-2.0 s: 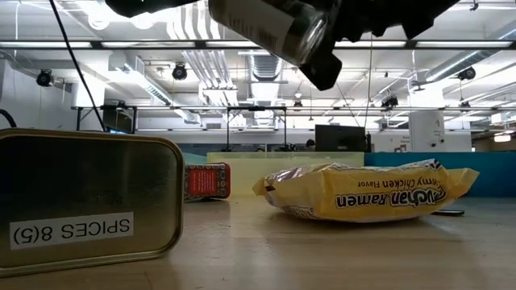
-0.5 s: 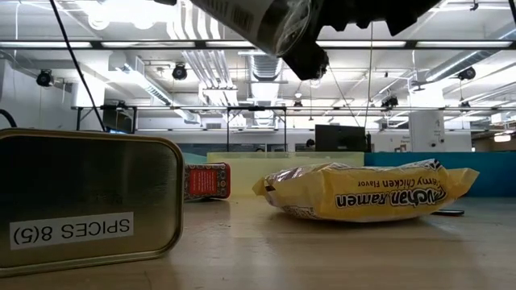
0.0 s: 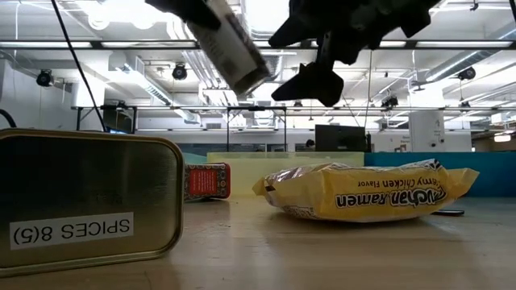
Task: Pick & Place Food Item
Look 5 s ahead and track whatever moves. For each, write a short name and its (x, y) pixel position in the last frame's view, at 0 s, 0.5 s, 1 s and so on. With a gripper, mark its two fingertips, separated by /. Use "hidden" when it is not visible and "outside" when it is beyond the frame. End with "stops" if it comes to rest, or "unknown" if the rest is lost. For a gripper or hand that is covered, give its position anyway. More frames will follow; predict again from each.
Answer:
clear bottle with white label: (227, 43) (177, 110) hidden hidden hidden hidden hidden hidden hidden hidden hidden
robot's left gripper: (231, 35)/(220, 28) (177, 106)/(187, 105) (144, 129)/(156, 130) (136, 136)/(152, 139) (131, 151)/(148, 152) (126, 153)/(147, 155) (129, 152)/(149, 154) (129, 151)/(149, 153) (132, 142)/(151, 143) (141, 117)/(153, 111) (154, 84)/(161, 71)
robot's right gripper: (272, 46)/(274, 96) (275, 50)/(276, 98) (281, 69)/(283, 111) (283, 65)/(285, 109) (283, 64)/(284, 108) (283, 64)/(284, 108) (283, 63)/(284, 108) (283, 63)/(284, 108) (283, 63)/(284, 108) (285, 66)/(284, 109) (282, 92)/(291, 120)

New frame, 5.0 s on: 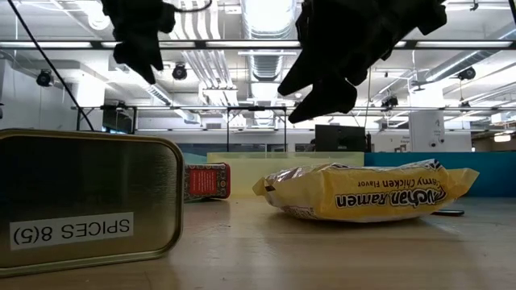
thin black strip: (377, 209) (377, 209) (377, 209) (377, 209) (377, 209) (377, 209) (374, 199) (364, 159) (373, 107) (410, 110) (424, 131)
robot's left gripper: (154, 84)/(161, 71) (145, 91)/(146, 82) (195, 80)/(197, 72) (200, 74)/(202, 66) (199, 75)/(200, 68) (197, 77)/(199, 69) (197, 77)/(199, 69) (197, 77)/(198, 70) (201, 73)/(203, 65) (203, 70)/(205, 61) (203, 70)/(205, 62)
robot's right gripper: (282, 92)/(291, 120) (295, 111)/(309, 137) (324, 129)/(345, 145) (344, 171)/(361, 178) (335, 197)/(345, 197) (337, 214)/(343, 210) (336, 201)/(336, 201) (336, 155)/(336, 155) (351, 97)/(351, 97) (398, 109)/(398, 109) (403, 131)/(403, 131)

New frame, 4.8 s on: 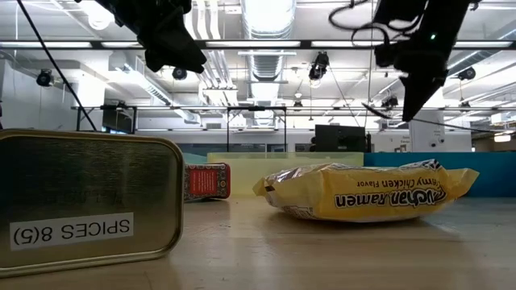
thin black strip: (427, 122) (420, 146) hidden hidden hidden hidden hidden hidden hidden hidden hidden
robot's left gripper: (203, 70)/(205, 61) (203, 70)/(205, 62) (203, 71)/(205, 62) (202, 71)/(204, 63) (202, 71)/(204, 63) (202, 71)/(204, 63) (202, 71)/(204, 63) (202, 71)/(204, 63) (197, 77)/(200, 66) (182, 90)/(185, 81) (182, 91)/(184, 82)
robot's right gripper: (406, 122)/(406, 122) (397, 146)/(397, 146) (390, 169)/(390, 169) (397, 181)/(397, 181) (400, 188)/(400, 188) (397, 188)/(400, 187) (395, 187)/(404, 185) (380, 141)/(391, 146) (361, 100)/(353, 106) (323, 125)/(315, 126) (310, 166)/(300, 159)

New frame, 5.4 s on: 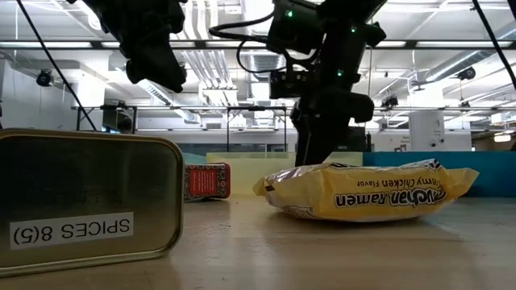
robot's right gripper: (306, 172)/(299, 168) (306, 183)/(299, 179) (307, 186)/(302, 183) (306, 188)/(301, 187) (305, 194)/(300, 191) (298, 190)/(292, 187) (288, 184)/(284, 183) (286, 183)/(283, 182) (283, 180)/(282, 179) (285, 181)/(284, 181) (287, 183)/(287, 184)

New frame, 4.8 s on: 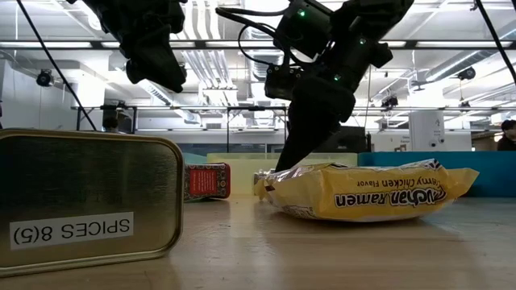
small jar of brown spice: (279, 184) (281, 184) (282, 184) (284, 184) (298, 177) (291, 122) (280, 43) (268, 2) hidden hidden hidden
robot's left gripper: (182, 91)/(184, 83) (182, 91)/(184, 83) (182, 91)/(184, 83) (181, 91)/(184, 83) (180, 92)/(183, 84) (195, 81)/(198, 72) (222, 50)/(217, 48) outside outside outside outside
robot's right gripper: (285, 182)/(285, 182) (287, 183)/(283, 185) (288, 187)/(284, 187) (288, 210)/(284, 207) (294, 183)/(290, 183) (288, 133)/(286, 141) (274, 3)/(276, 35) outside outside stops

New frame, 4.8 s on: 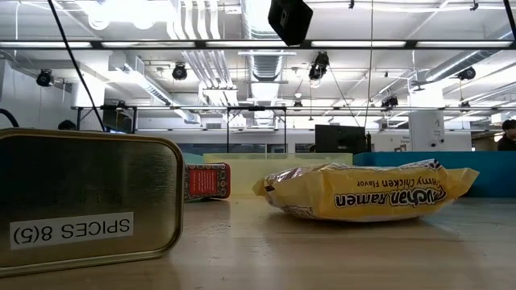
robot's left gripper: outside outside outside outside outside outside outside outside (209, 10)/outside (167, 102)/(169, 100) (140, 132)/(143, 132)

